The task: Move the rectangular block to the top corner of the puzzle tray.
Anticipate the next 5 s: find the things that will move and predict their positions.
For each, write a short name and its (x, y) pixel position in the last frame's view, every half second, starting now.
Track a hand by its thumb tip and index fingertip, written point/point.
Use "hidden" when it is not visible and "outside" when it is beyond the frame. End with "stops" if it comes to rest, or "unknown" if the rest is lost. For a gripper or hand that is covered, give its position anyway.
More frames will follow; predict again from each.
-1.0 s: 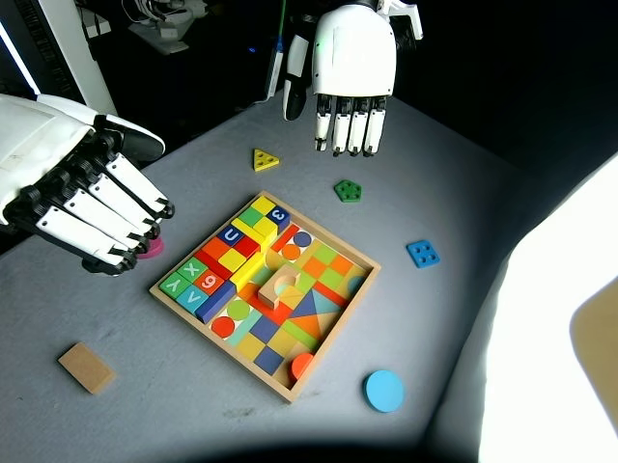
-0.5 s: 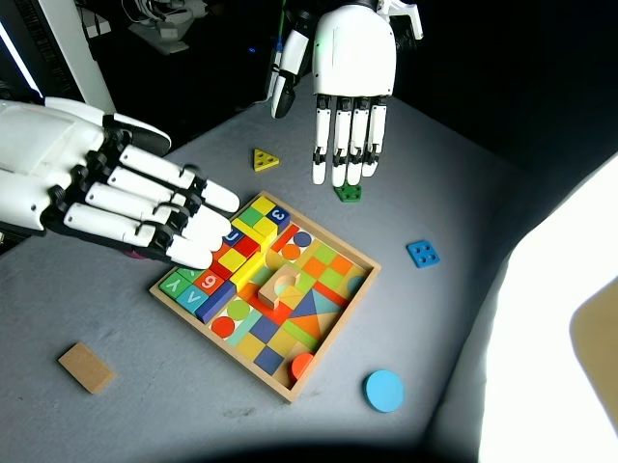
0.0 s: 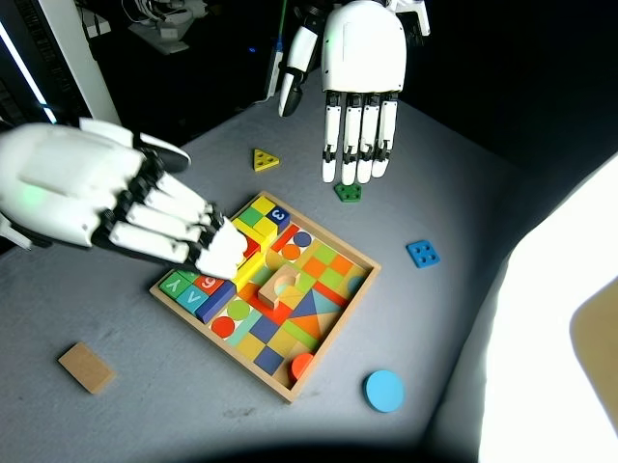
wooden block with arch cutout: (279, 287) (279, 287) (279, 287) (279, 287) (279, 287) (279, 287) (279, 288) (279, 288) hidden hidden (283, 351)
left robot hand: (188, 163)/(241, 241) (230, 203)/(280, 266) (246, 212)/(300, 271) (258, 214)/(309, 273) (262, 213)/(313, 275) (266, 212)/(316, 276) (266, 215)/(316, 280) (258, 226)/(307, 295) (246, 245)/(292, 322) (247, 261)/(293, 344) (259, 277)/(308, 361)
right robot hand: (283, 116)/(328, 180) (279, 116)/(324, 181) (269, 115)/(313, 182) stops

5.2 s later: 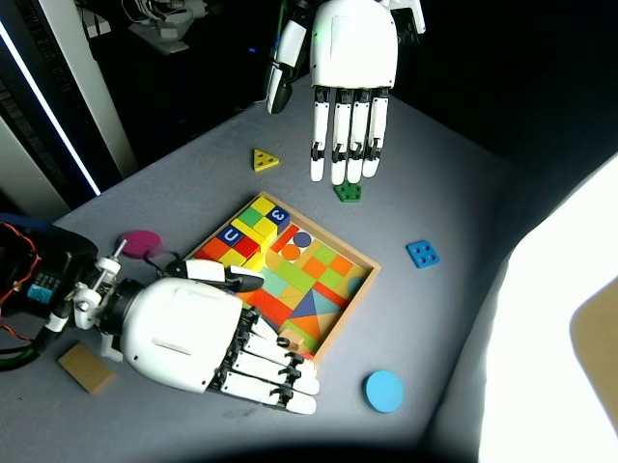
left robot hand: (263, 282)/(313, 367) (272, 300)/(321, 394) (272, 314)/(321, 415) (266, 314)/(318, 422) (272, 288)/(332, 383) (281, 272)/(343, 349) (278, 276)/(339, 352) (271, 275)/(334, 355) (262, 267)/(329, 352) (185, 251)/(245, 355) (102, 233)/(153, 357)
right robot hand: (272, 113)/(317, 180) (273, 113)/(317, 180) (271, 113)/(315, 181) (270, 114)/(313, 182) (270, 114)/(314, 182) (271, 114)/(315, 181) (270, 113)/(315, 181) (271, 113)/(316, 181) (271, 113)/(317, 181) (282, 114)/(328, 180) (294, 115)/(340, 178)

